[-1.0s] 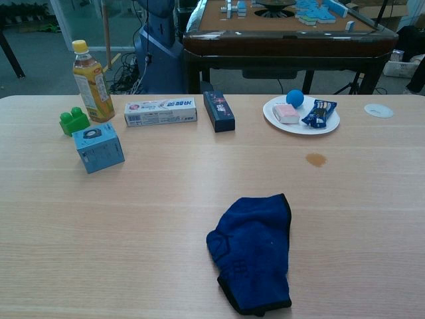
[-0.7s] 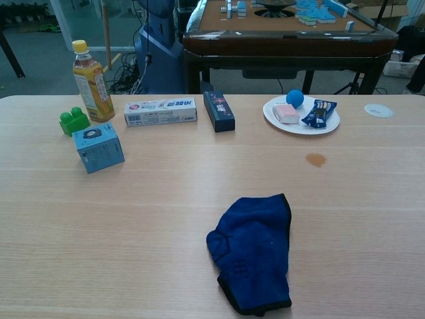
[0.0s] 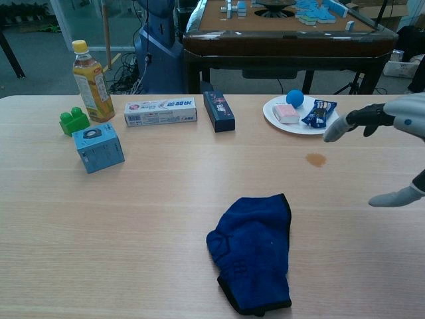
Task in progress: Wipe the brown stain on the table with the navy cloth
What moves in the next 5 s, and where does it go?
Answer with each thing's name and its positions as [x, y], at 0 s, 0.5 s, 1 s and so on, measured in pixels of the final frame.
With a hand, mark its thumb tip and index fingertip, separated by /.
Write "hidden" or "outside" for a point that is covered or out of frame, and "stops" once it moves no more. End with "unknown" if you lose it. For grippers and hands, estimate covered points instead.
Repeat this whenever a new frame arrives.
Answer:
navy cloth: [253, 253] [253, 253] [253, 253] [253, 237] [276, 181] [313, 132] [325, 146] [316, 156] [297, 162] [324, 155] [328, 154]
five-fingered robot hand: [371, 203]/[326, 140] [297, 233]/[254, 176] [254, 261]/[215, 209] [246, 225]/[230, 204] [270, 155]/[265, 148] [311, 103]/[306, 98] [321, 125]/[316, 119] [303, 145]/[297, 138] [292, 149]/[287, 142] [327, 141]/[322, 134] [324, 142]/[319, 136]

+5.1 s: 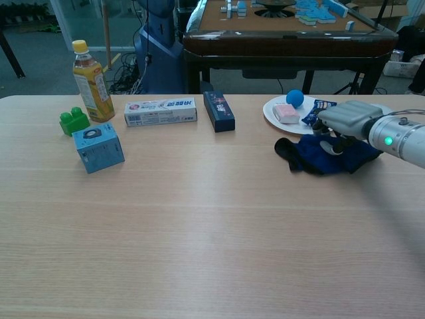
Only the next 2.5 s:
navy cloth: [327, 154] [276, 167] [236, 169] [228, 162] [227, 185] [226, 186]
five-fingered robot hand: [321, 142]/[317, 136] [269, 155]/[263, 148] [234, 148]/[228, 141] [240, 131]/[226, 110] [278, 138]/[244, 80] [412, 123]/[387, 51]

